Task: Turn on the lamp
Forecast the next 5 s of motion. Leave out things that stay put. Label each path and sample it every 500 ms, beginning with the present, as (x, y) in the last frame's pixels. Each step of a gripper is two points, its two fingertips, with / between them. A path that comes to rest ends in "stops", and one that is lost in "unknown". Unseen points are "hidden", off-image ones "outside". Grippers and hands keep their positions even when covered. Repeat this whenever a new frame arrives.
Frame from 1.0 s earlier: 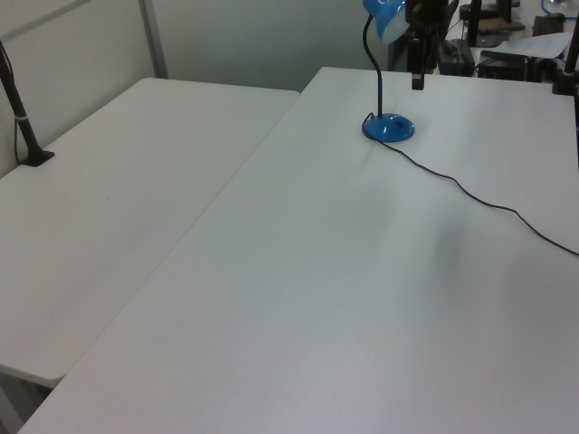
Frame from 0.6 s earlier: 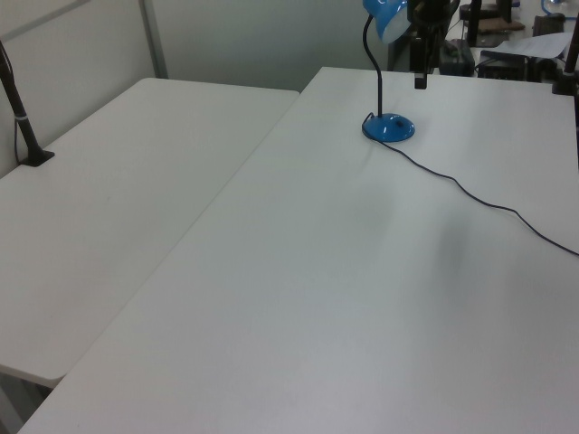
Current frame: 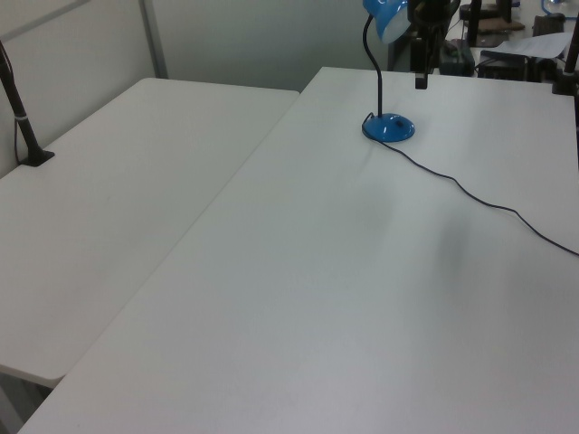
gripper: (434, 68)/(422, 88) (431, 77)/(425, 88) (428, 84)/(428, 85) (428, 85)/(428, 85) (432, 81)/(432, 81) (437, 86)/(437, 86) (439, 87)/(439, 87) (419, 108)/(419, 108) (407, 114)/(407, 114) (401, 116)/(400, 116) (401, 117)/(400, 118)

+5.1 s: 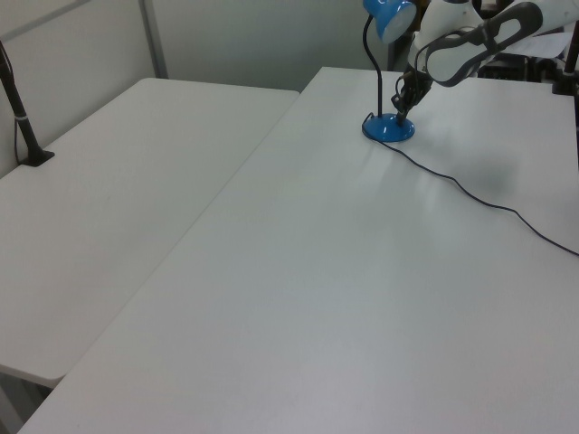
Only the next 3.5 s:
gripper: (401, 118)/(401, 118) (398, 119)/(398, 119) (398, 121)/(398, 121) (396, 120)/(395, 120) (397, 112)/(397, 112) (400, 108)/(400, 108) (410, 102)/(410, 102) (421, 97)/(418, 103)

